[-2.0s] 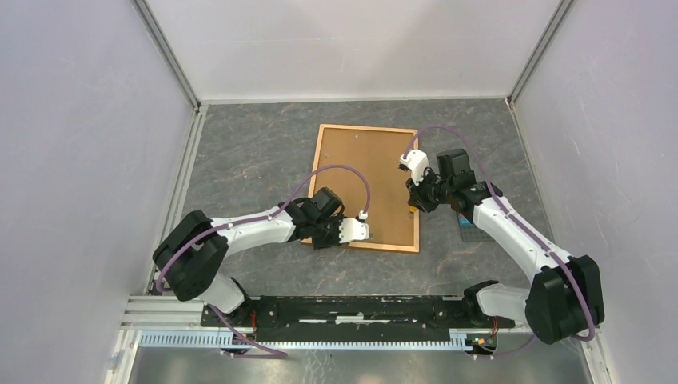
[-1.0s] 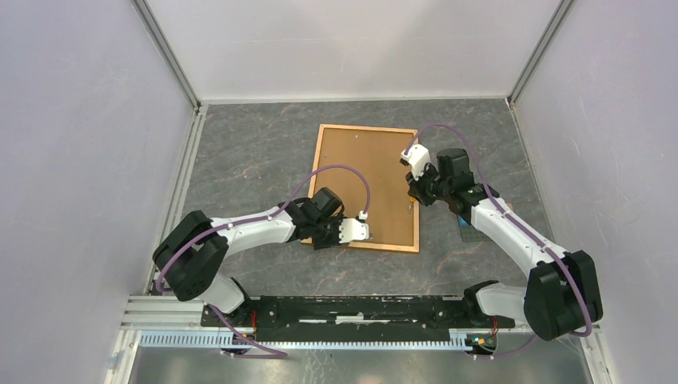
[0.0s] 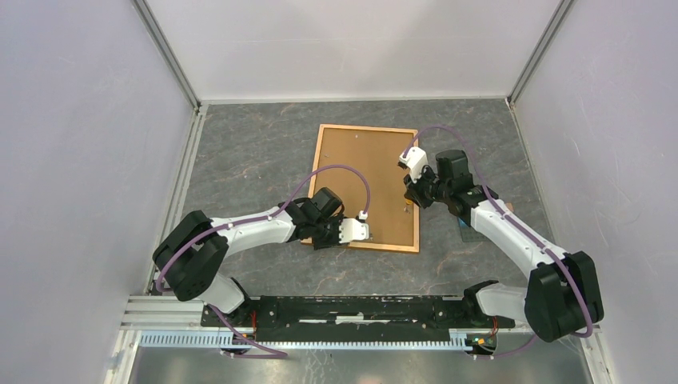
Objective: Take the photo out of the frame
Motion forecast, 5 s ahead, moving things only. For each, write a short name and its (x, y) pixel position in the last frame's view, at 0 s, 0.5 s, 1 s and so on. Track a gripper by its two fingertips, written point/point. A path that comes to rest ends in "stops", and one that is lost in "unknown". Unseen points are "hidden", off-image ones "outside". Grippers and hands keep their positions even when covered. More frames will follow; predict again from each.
orange-handled screwdriver: (408, 202) (407, 204) (415, 159) (419, 159) (423, 161) (431, 168) (443, 178) (447, 189) (449, 188) (447, 195) (425, 190)
robot's left gripper: (333, 237)/(333, 246) (333, 237)/(334, 247) (344, 241)/(344, 248) (347, 188)/(353, 203) (303, 166)/(321, 172) (309, 177)/(317, 178) (290, 178)/(305, 179) (281, 179)/(306, 182) (279, 181)/(305, 185) (279, 182)/(304, 186) (280, 167)/(305, 175)
robot's right gripper: (404, 195)/(407, 191) (403, 195)/(406, 192) (415, 149)/(418, 146) (421, 149)/(424, 146) (424, 151)/(428, 149) (429, 155)/(433, 152) (442, 164)/(445, 162) (443, 177)/(446, 176) (446, 173)/(449, 173) (449, 179)/(456, 180) (452, 172)/(465, 170)

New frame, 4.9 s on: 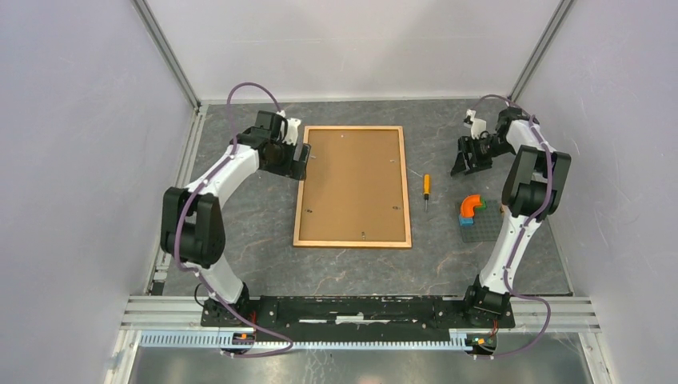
orange-handled screwdriver: (426, 190) (420, 189) (429, 193) (443, 196) (451, 198) (452, 198) (452, 198) hidden hidden hidden hidden
robot's left gripper: (280, 171)/(305, 177) (285, 170)/(307, 182) (286, 172)/(307, 186) (313, 223)/(316, 249) (332, 235)/(332, 255) (336, 241)/(336, 242) (334, 242)/(334, 242) (334, 246)/(334, 246) (333, 248)/(333, 248) (330, 248)/(330, 249) (320, 200)/(329, 229)
robot's right gripper: (452, 173)/(464, 172) (425, 174)/(437, 164) (415, 188)/(422, 179) (426, 193)/(434, 184) (415, 183)/(425, 172) (411, 191)/(425, 185) (405, 185)/(419, 188) (388, 194)/(395, 204) (382, 192)/(386, 203) (382, 195)/(383, 199) (389, 180)/(390, 183)

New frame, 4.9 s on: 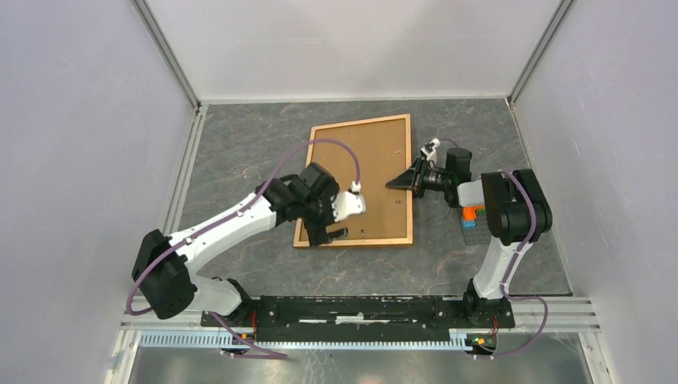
wooden picture frame: (357, 181) (364, 162) (363, 136) (365, 114) (347, 124) (341, 157) (350, 185) (351, 199) (339, 198) stops
brown backing board: (357, 181) (364, 162) (363, 136) (364, 114) hidden hidden hidden hidden hidden hidden hidden
photo of a potted plant: hidden hidden hidden hidden hidden (347, 171) (350, 184) (351, 199) (339, 198) stops
robot's left gripper: (324, 211)/(330, 241) (288, 169)/(309, 190) (254, 155)/(282, 163) (234, 151)/(262, 150) (227, 152)/(255, 149) (209, 153)/(237, 145) (204, 163)/(230, 153) (210, 178)/(236, 167) (219, 181)/(244, 172) (235, 182)/(260, 183) (281, 223)/(292, 249)
robot's right gripper: (387, 185)/(388, 188) (396, 168)/(399, 170) (403, 146)/(407, 144) (401, 125)/(406, 120) (381, 128)/(384, 120) (370, 168)/(372, 160) (370, 201)/(371, 195) (374, 222)/(373, 216) (353, 241)/(348, 213) (356, 251)/(344, 222) (343, 158)/(353, 138)

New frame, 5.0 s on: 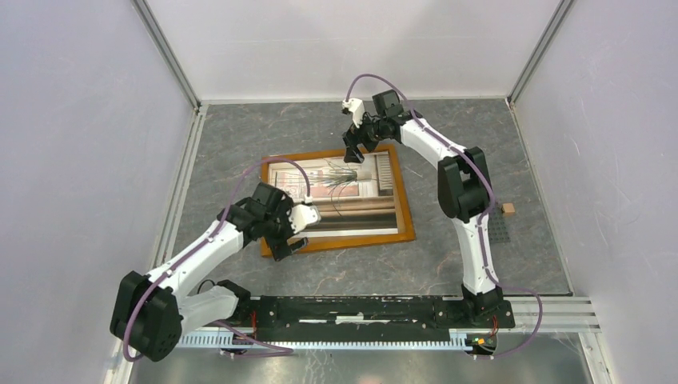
wooden picture frame: (335, 198) (335, 198) (338, 196) (344, 194) (344, 202) (344, 204) (344, 204) (343, 204) (331, 210) (325, 217) (323, 216)
photo of a potted plant: (335, 198) (335, 198) (338, 196) (344, 194) (344, 202) (344, 204) (344, 204) (343, 204) (331, 210) (326, 216) (324, 216)
robot's left gripper: (283, 224)/(293, 251) (285, 224)/(289, 254) (284, 220)/(288, 249) (275, 199)/(283, 226) (259, 187)/(273, 211) (239, 190)/(266, 199) (260, 213)/(280, 199) (272, 195)/(288, 180) (285, 167)/(303, 158) (284, 180)/(303, 171) (274, 204)/(295, 195)
robot's right gripper: (344, 160)/(355, 142) (341, 154)/(354, 140) (350, 158)/(362, 147) (372, 170)/(384, 158) (383, 195)/(395, 185) (385, 183)/(400, 176) (387, 188)/(401, 179) (387, 208)/(399, 196) (379, 240)/(387, 228) (380, 232)/(390, 226) (377, 223)/(389, 220)

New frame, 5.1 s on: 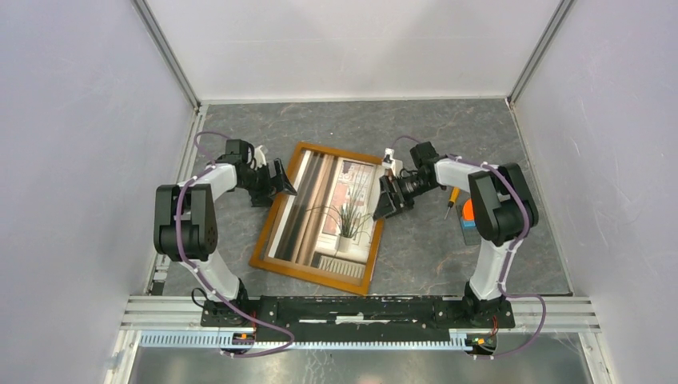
wooden picture frame: (323, 215) (331, 192) (334, 183) (335, 180) (335, 180) (335, 174) (334, 169) (334, 169) (333, 165) (333, 161) (333, 160)
brown backing board: hidden (326, 214) (326, 214) (326, 214) (326, 214) (333, 202) (336, 194) stops
photo of a potted plant: (324, 215) (331, 197) (333, 196) (334, 195) (334, 195) (335, 183) (336, 176) stops
robot's left gripper: (275, 204)/(296, 194) (282, 184)/(300, 174) (278, 185)/(296, 175) (270, 184)/(291, 199) (313, 249)/(308, 280) (337, 230)/(335, 259) (333, 215)/(337, 245) (336, 210)/(343, 233) (328, 209)/(334, 224) (325, 207)/(330, 218) (325, 205)/(330, 215)
robot's right gripper: (375, 218)/(387, 216) (370, 175)/(384, 167) (373, 184)/(386, 174) (376, 197)/(389, 188) (376, 199)/(389, 191) (376, 200)/(389, 191) (375, 200)/(388, 192) (384, 202)/(398, 196) (395, 209)/(405, 206) (395, 211)/(402, 209) (390, 219)/(394, 218)

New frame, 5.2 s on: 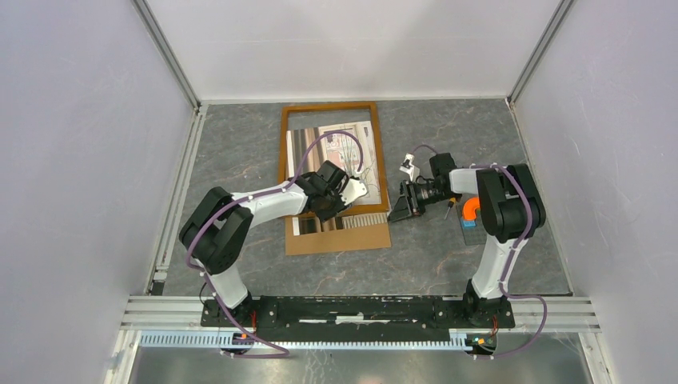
wooden picture frame: (333, 159) (333, 159) (333, 158) (332, 157) (329, 159) (327, 161) (325, 164) (324, 172) stops
photo of a potted plant: (337, 176) (337, 176) (337, 176) (342, 178) (348, 181) (347, 180) (352, 179) (364, 181) (375, 180) (387, 178) (395, 177)
robot's left gripper: (325, 205)/(330, 215) (325, 204)/(330, 215) (324, 204)/(329, 214) (324, 203)/(330, 213) (320, 210)/(326, 220) (320, 210)/(326, 220) (323, 211)/(328, 221) (329, 226)/(330, 229) (337, 233)/(337, 236) (345, 231)/(344, 234) (346, 231)/(345, 235)
robot's right gripper: (388, 220)/(392, 220) (386, 222)/(389, 224) (388, 223)/(388, 223) (393, 229)/(393, 229) (393, 234)/(396, 235) (393, 229)/(394, 229) (395, 217)/(395, 217) (407, 221)/(407, 221) (425, 218)/(425, 218) (434, 190)/(434, 190) (451, 158)/(451, 158)

